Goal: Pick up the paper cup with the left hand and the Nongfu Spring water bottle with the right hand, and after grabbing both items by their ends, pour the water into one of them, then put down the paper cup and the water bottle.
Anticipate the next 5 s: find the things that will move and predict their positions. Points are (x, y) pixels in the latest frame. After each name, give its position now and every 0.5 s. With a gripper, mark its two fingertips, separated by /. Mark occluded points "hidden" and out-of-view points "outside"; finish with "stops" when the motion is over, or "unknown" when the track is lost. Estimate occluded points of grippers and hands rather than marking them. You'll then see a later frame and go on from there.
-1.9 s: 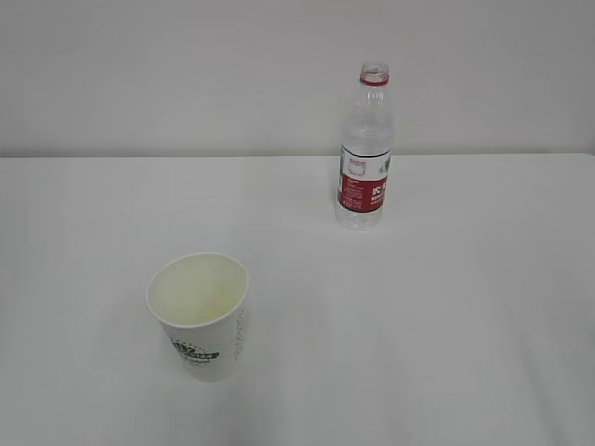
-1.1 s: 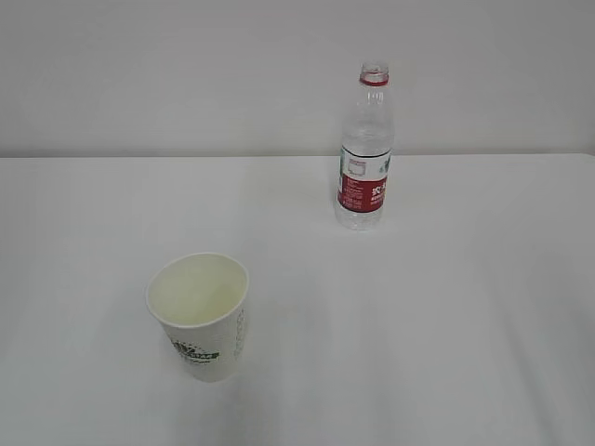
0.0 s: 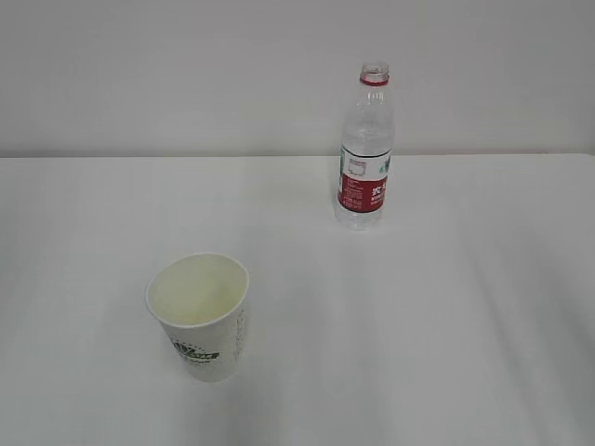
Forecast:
robot's left gripper: outside outside outside outside outside outside/(6, 136) outside/(4, 191) outside outside/(4, 273) outside/(7, 272) outside/(16, 275)
robot's right gripper: outside outside outside outside (554, 79)/outside (511, 129)/(570, 111) (508, 187)/(565, 167) (515, 217)/(574, 198) (527, 227)/(588, 211) (530, 225)/(590, 210) (544, 278)/outside

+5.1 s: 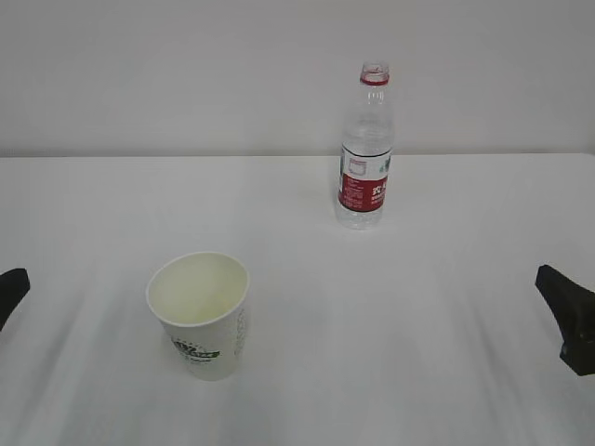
robot's left gripper: outside/(18, 276) outside/(32, 289) (35, 293)/(70, 311) (70, 351)/(101, 375) (87, 328)/(122, 362) (104, 313)/(136, 346) (113, 309)/(144, 345) (144, 309)/(170, 348) (149, 301)/(175, 341) (152, 306)/(177, 348) (174, 290)/(200, 334)
robot's right gripper: (544, 279)/outside (539, 280)/outside (532, 283)/(590, 267) (529, 284)/(587, 268) (526, 285)/(583, 269) (524, 286)/(582, 269) (523, 286)/(580, 269) (523, 286)/(580, 269) (519, 292)/(575, 274) (504, 313)/(556, 294) (501, 314)/(554, 295)

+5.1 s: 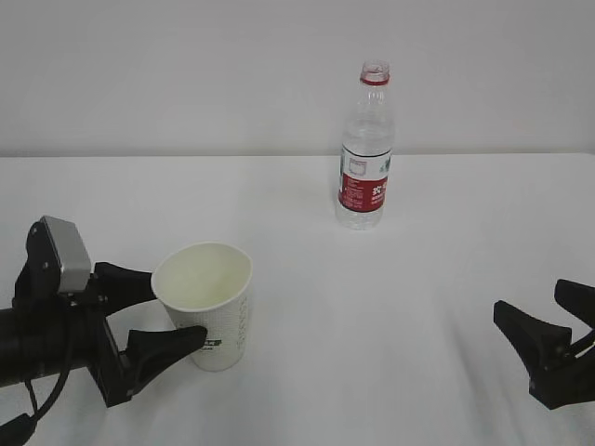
white paper cup: (205, 302) (206, 303) (208, 300) (209, 298) (214, 294) (234, 294) (236, 296) (236, 295) (218, 271) (194, 252) (175, 254)
robot's left gripper: (173, 289)/(200, 334) (175, 309)/(202, 353) (185, 304)/(212, 346) (188, 301)/(214, 344) (200, 287)/(225, 332) (223, 282)/(245, 331) (227, 285)/(246, 330) (227, 286)/(244, 324) (216, 275)/(235, 308) (193, 245)/(215, 274) (168, 242)/(192, 275)

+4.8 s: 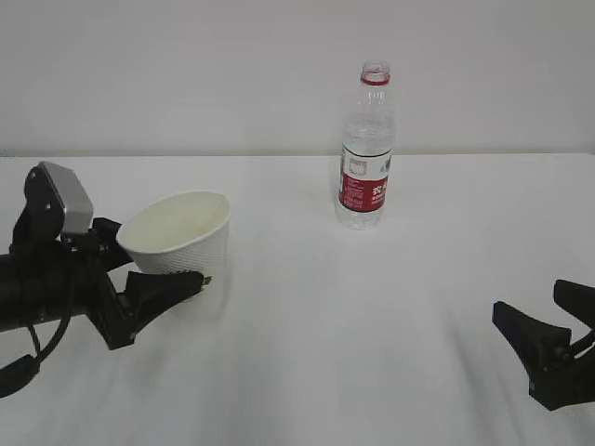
white paper cup: (180, 252) (164, 257) (155, 259) (154, 257) stops
robot's left gripper: (174, 246)/(198, 278) (155, 244)/(180, 280) (150, 255)/(176, 292) (149, 253)/(175, 289) stops
robot's right gripper: (500, 314)/(552, 295) (499, 310)/(551, 290) (485, 301)/(536, 279) (465, 285)/(513, 265) (440, 255)/(484, 236) (413, 238)/(452, 217) (396, 229)/(432, 207) (386, 214)/(421, 192) (375, 215)/(413, 192) (359, 211)/(395, 190) (355, 203)/(392, 182)

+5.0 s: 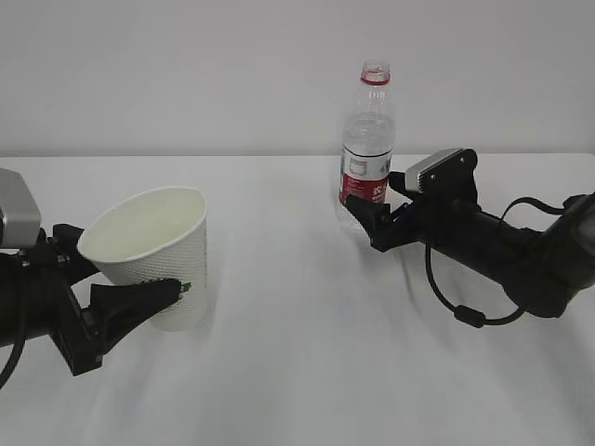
white paper cup: (152, 254) (152, 252) (152, 251) (152, 251) (152, 251) (152, 251) (154, 249) (164, 264) (173, 284) (187, 307) (214, 348)
clear water bottle with red label: (366, 153) (365, 154) (353, 156) (350, 157) (343, 161) (339, 167) (348, 177) (368, 157) (393, 147) (419, 151) (433, 167)
robot's left gripper: (147, 250)/(174, 285) (148, 249)/(174, 283) (148, 248)/(174, 283) (148, 248)/(174, 283) (148, 248)/(174, 283) (148, 248)/(174, 283) (149, 245)/(176, 280) (160, 257)/(183, 297) (173, 270)/(191, 314) (182, 292)/(194, 341) (216, 334)/(223, 397)
robot's right gripper: (355, 203)/(392, 182) (354, 198)/(390, 177) (334, 188)/(369, 166) (334, 189)/(364, 170) (330, 193)/(355, 175) (328, 198)/(351, 178) (335, 214)/(358, 193) (349, 193)/(375, 171) (368, 185)/(398, 159) (390, 206)/(422, 177) (402, 222)/(435, 191)

